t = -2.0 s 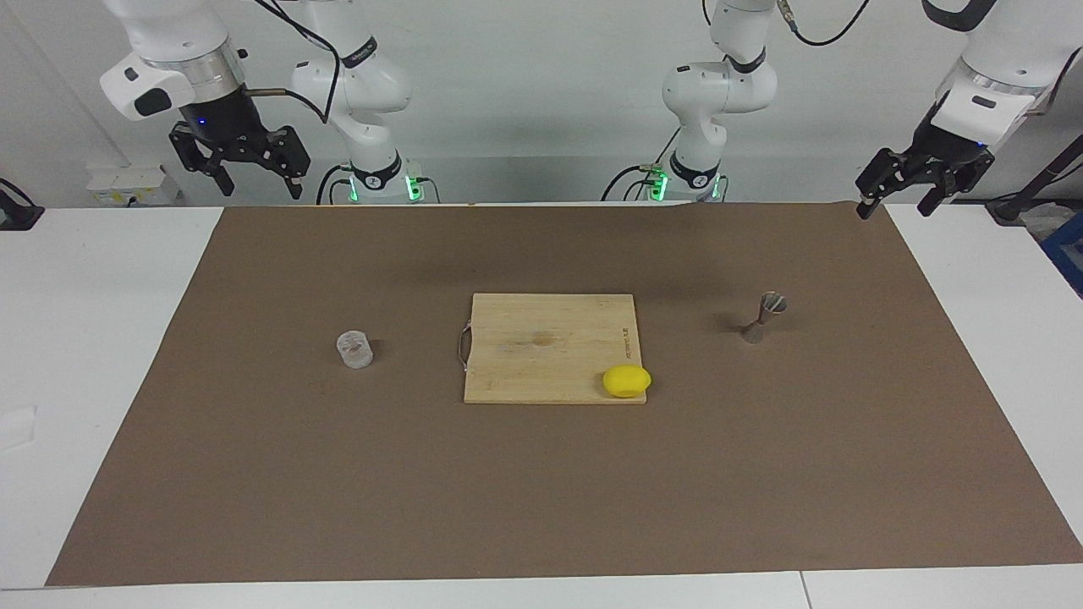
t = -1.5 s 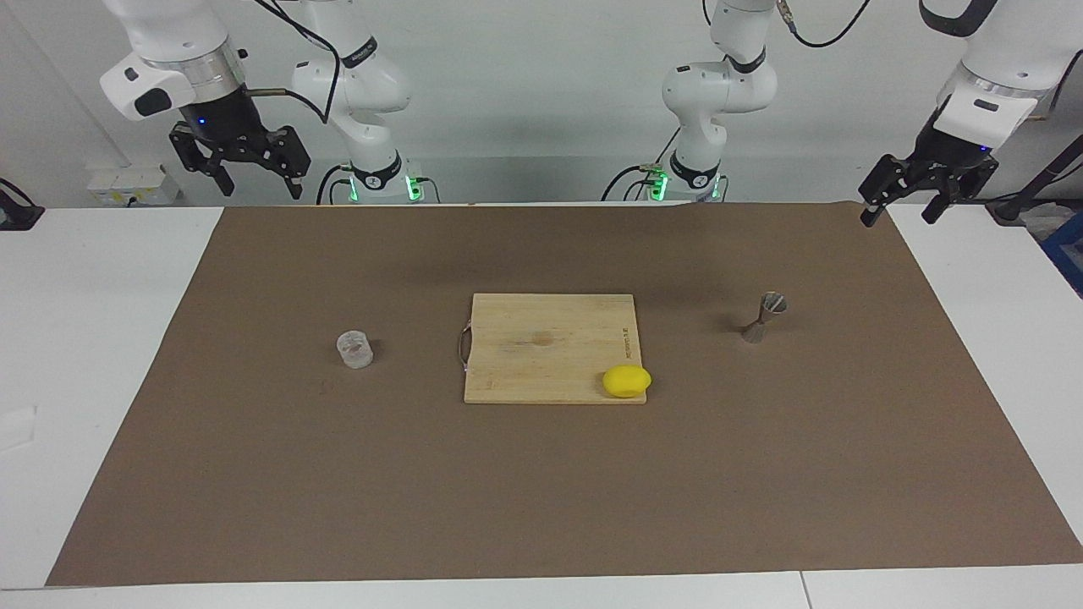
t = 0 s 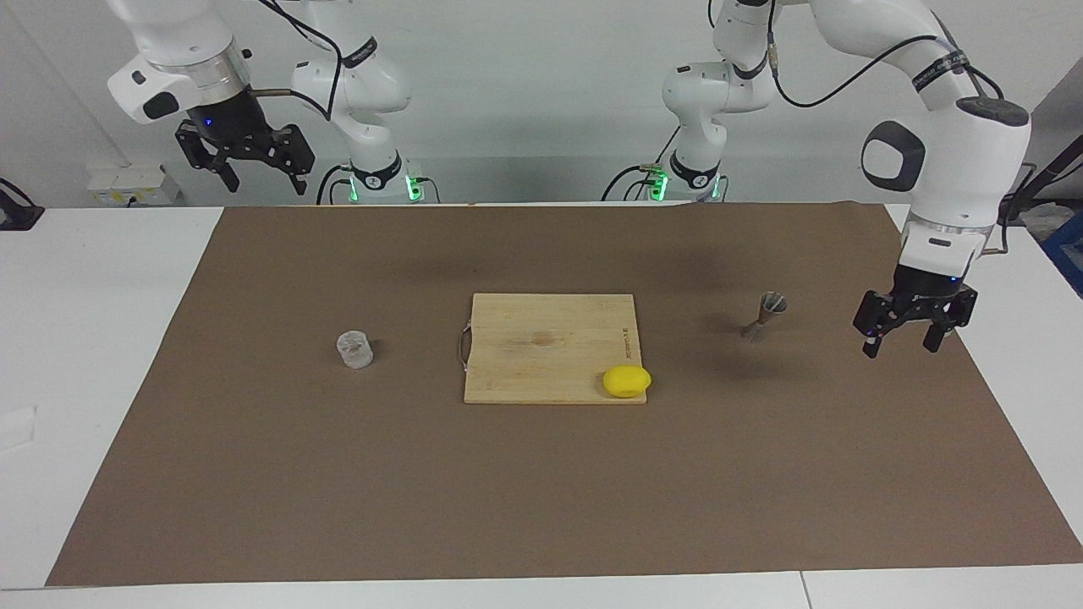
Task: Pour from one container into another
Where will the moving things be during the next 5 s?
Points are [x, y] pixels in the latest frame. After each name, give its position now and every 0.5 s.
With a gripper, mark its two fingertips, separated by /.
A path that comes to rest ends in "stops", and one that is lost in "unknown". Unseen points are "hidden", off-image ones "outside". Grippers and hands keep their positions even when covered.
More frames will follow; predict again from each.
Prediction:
robot's left gripper: [872, 353]/[928, 348] [830, 359]/[886, 357] [764, 328]/[822, 333] [783, 318]/[834, 338] [797, 288]/[838, 326] [803, 259]/[834, 306] [788, 261]/[809, 307] [782, 271]/[801, 314] [765, 280]/[783, 321] [760, 278]/[779, 318] [758, 286]/[769, 311]
robot's right gripper: [237, 187]/[300, 190] [242, 186]/[305, 187] [246, 195]/[308, 197] [247, 214]/[308, 217] [254, 211]/[316, 212] [260, 212]/[323, 214] [260, 214]/[323, 215] [260, 213]/[324, 215] [264, 215]/[326, 218] [275, 230]/[327, 244] [286, 241]/[331, 260]

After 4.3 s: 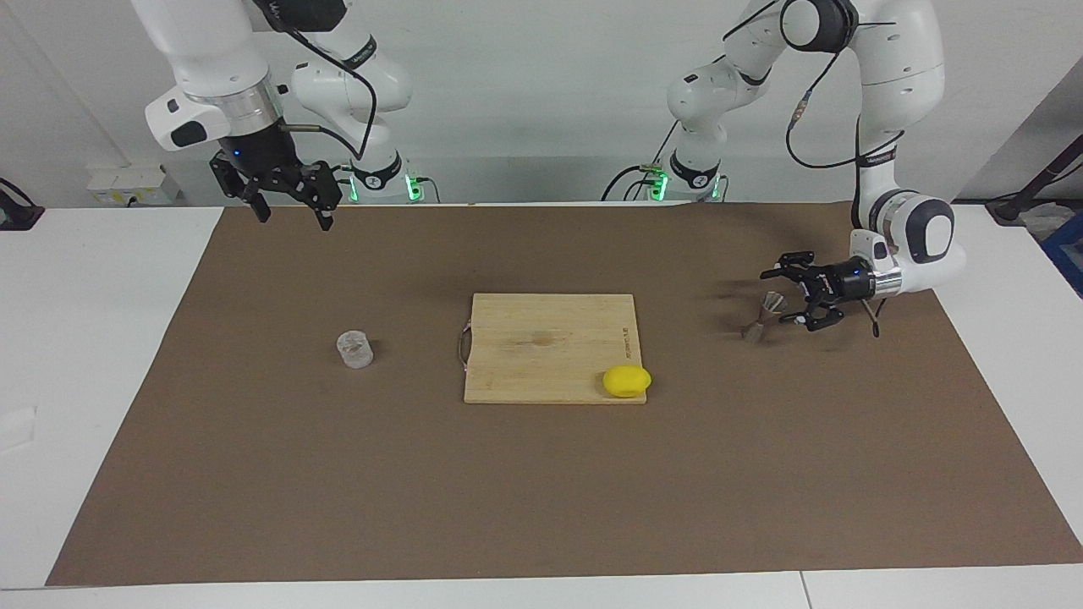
metal jigger: [763, 316] [763, 316] [762, 316] [762, 316] [711, 312] [660, 308] [591, 308] [547, 310] [541, 318] [545, 325] [547, 326]
robot's left gripper: [763, 278]/[781, 319] [759, 279]/[776, 317] [759, 289]/[769, 310] [762, 287]/[772, 308] [727, 284]/[733, 308] [666, 279]/[669, 304] [591, 282]/[595, 307] [529, 282]/[534, 307] [533, 292]/[540, 315] [536, 296]/[544, 320] [541, 295]/[554, 330]
robot's right gripper: [268, 218]/[326, 226] [281, 241]/[329, 257] [299, 246]/[330, 266] [316, 251]/[338, 285] [319, 275]/[324, 315] [326, 303]/[322, 345] [330, 316]/[328, 356] [337, 323]/[336, 362] [348, 326]/[346, 365] [357, 329]/[354, 366] [365, 334]/[363, 364]

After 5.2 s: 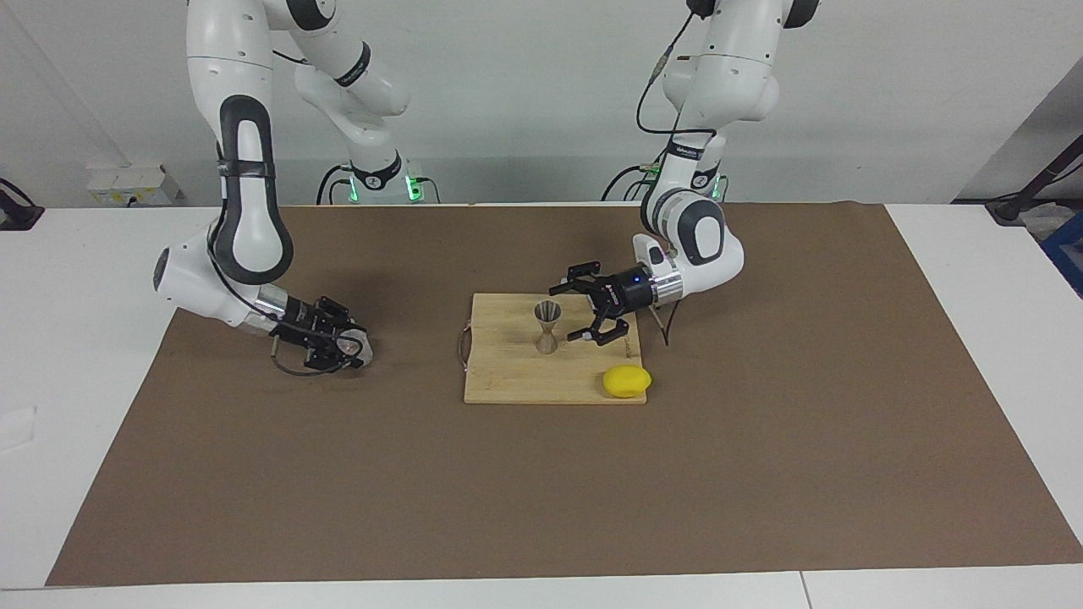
small clear cup: [354, 348] [355, 343] [394, 327] [451, 311] [485, 304] [502, 303] [518, 303] [524, 303] stops
robot's left gripper: [551, 296]/[569, 338] [613, 303]/[632, 343] [710, 296]/[727, 333] [793, 276]/[808, 313] [846, 250]/[864, 289] [859, 213]/[893, 256] [851, 209]/[902, 246] [851, 217]/[909, 236] [858, 219]/[916, 232] [853, 222]/[909, 229] [856, 220]/[911, 225]
robot's right gripper: [364, 335]/[361, 364] [364, 340]/[362, 360] [404, 324]/[404, 344] [459, 311]/[461, 333] [486, 305]/[487, 327] [497, 306]/[499, 327] [512, 305]/[514, 326] [513, 305]/[515, 326] [518, 308]/[519, 328] stops

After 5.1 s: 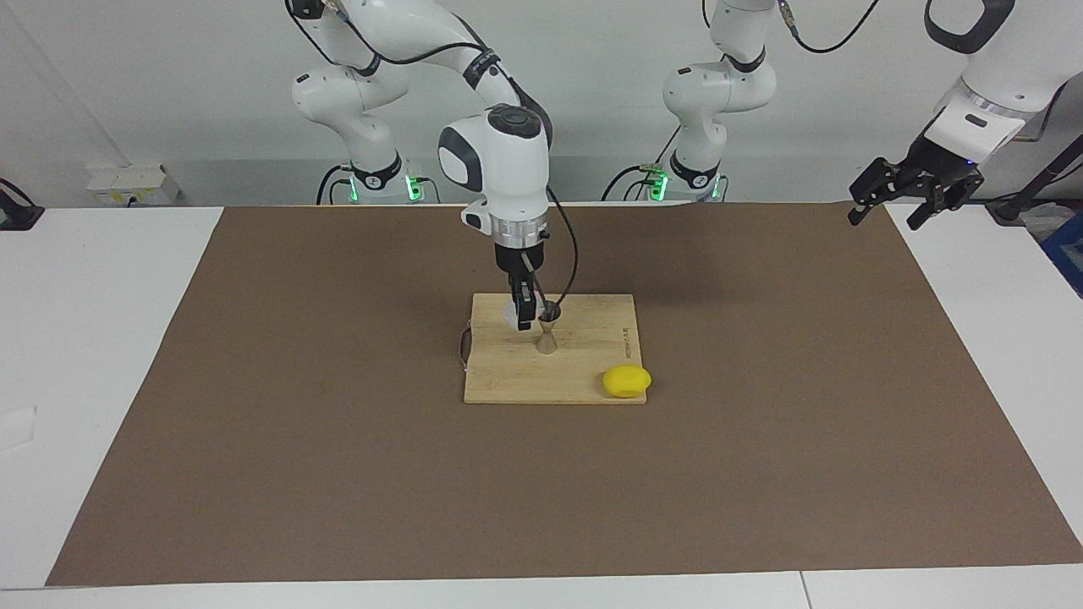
small clear cup: [526, 311] [526, 311] [526, 311] [526, 311] [527, 310] [528, 306] [508, 317] [434, 339] [378, 343] [350, 345] [345, 345]
robot's right gripper: [520, 310]/[524, 328] [520, 310]/[526, 327] [520, 310]/[526, 327] [519, 311]/[524, 328] [520, 310]/[524, 328] [520, 310]/[522, 330] [507, 317]/[507, 339] [440, 339]/[438, 361] [377, 338]/[376, 359] [361, 341]/[361, 361] [344, 335]/[341, 365]

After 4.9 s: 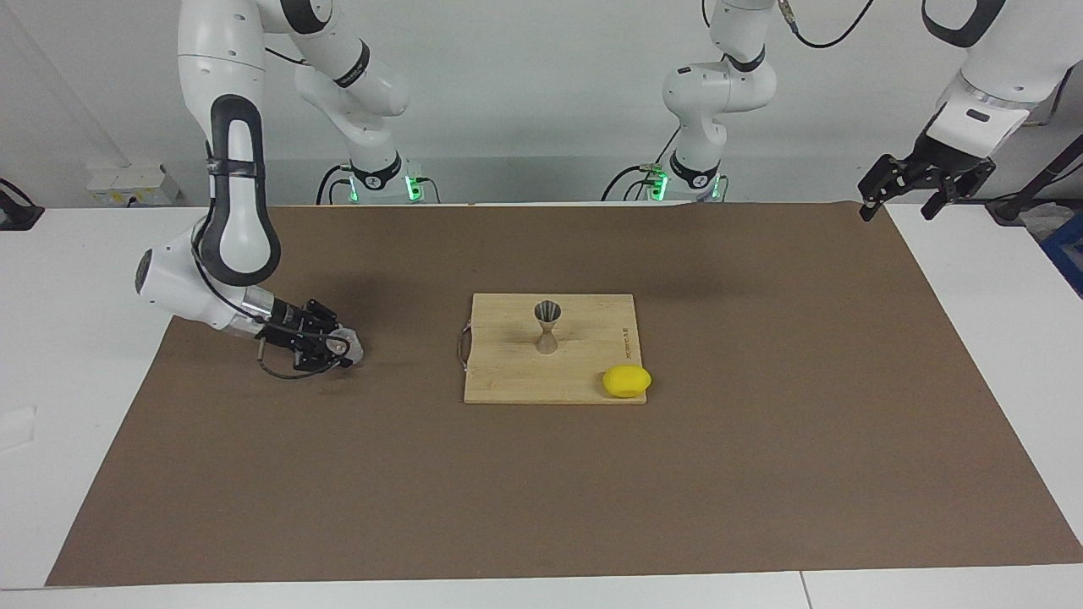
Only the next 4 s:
robot's left gripper: [868, 216]/[925, 214] [868, 216]/[925, 214] [868, 216]/[925, 214] [868, 216]/[925, 214] [868, 216]/[925, 214] [868, 216]/[925, 214] [855, 217]/[913, 217] [842, 218]/[901, 219] [833, 218]/[892, 220]
robot's right gripper: [352, 340]/[351, 364] [310, 321]/[302, 358] [299, 298]/[318, 326] [328, 282]/[375, 293] [299, 262]/[356, 266] [284, 225]/[344, 229] [276, 215]/[338, 220] stops

